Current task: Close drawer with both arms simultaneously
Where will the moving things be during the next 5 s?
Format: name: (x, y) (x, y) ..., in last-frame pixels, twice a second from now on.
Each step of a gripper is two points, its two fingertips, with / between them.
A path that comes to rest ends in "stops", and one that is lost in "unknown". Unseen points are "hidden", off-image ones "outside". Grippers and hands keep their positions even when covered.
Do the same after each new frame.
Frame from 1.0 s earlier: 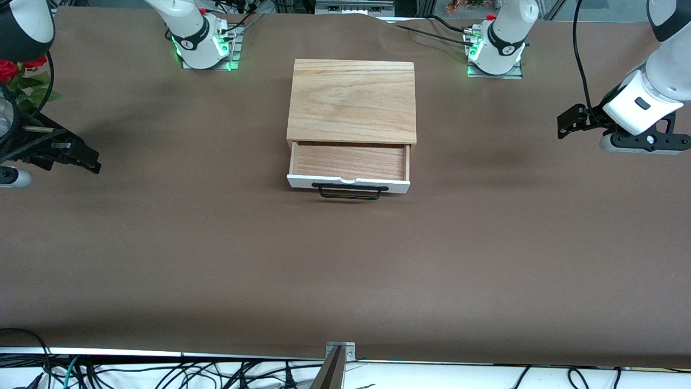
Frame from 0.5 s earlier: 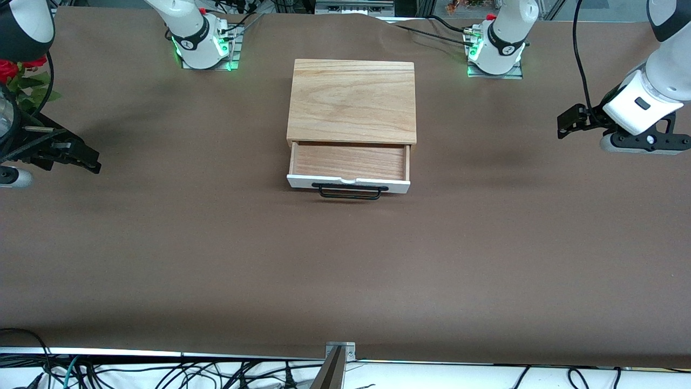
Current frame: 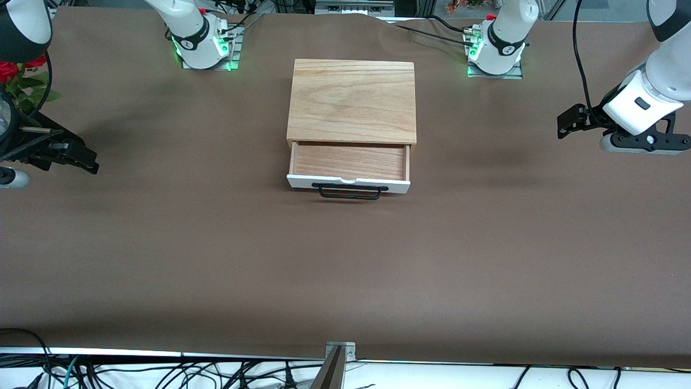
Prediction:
robot's left gripper: (560, 135)/(602, 137) (560, 135)/(602, 137) (560, 135)/(602, 137) (556, 134)/(598, 137) (538, 140)/(576, 143) (555, 142)/(595, 145) (521, 148)/(556, 154) (442, 179)/(473, 189) (390, 209)/(418, 218) (360, 191)/(387, 201) (359, 183)/(386, 193)
robot's right gripper: (51, 168)/(95, 171) (52, 168)/(95, 171) (52, 169)/(95, 172) (52, 169)/(96, 172) (52, 169)/(96, 172) (56, 171)/(99, 174) (120, 190)/(153, 191) (205, 212)/(236, 207) (258, 214)/(287, 207) (282, 208)/(311, 201) (297, 195)/(325, 187)

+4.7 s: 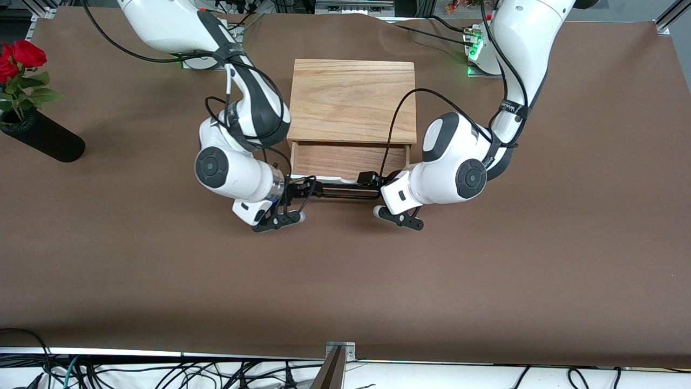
white-fronted wooden drawer: (349, 165) (349, 160) (350, 156) (350, 147) (351, 140) stops
robot's left gripper: (359, 183)/(386, 193) (359, 182)/(386, 193) (362, 185)/(388, 195) (360, 163)/(386, 174) (366, 151)/(391, 162) (369, 147)/(394, 158) (389, 155)/(415, 165) (450, 178)/(480, 188) (522, 188)/(564, 195) (578, 168)/(624, 170) (605, 155)/(646, 154)
robot's right gripper: (290, 203)/(319, 195) (296, 194)/(324, 186) (298, 183)/(326, 174) (299, 173)/(327, 164) (298, 162)/(326, 153) (295, 157)/(322, 148) (274, 182)/(303, 173) (195, 217)/(231, 211) (116, 215)/(156, 215) (51, 189)/(91, 193) (50, 172)/(94, 176)

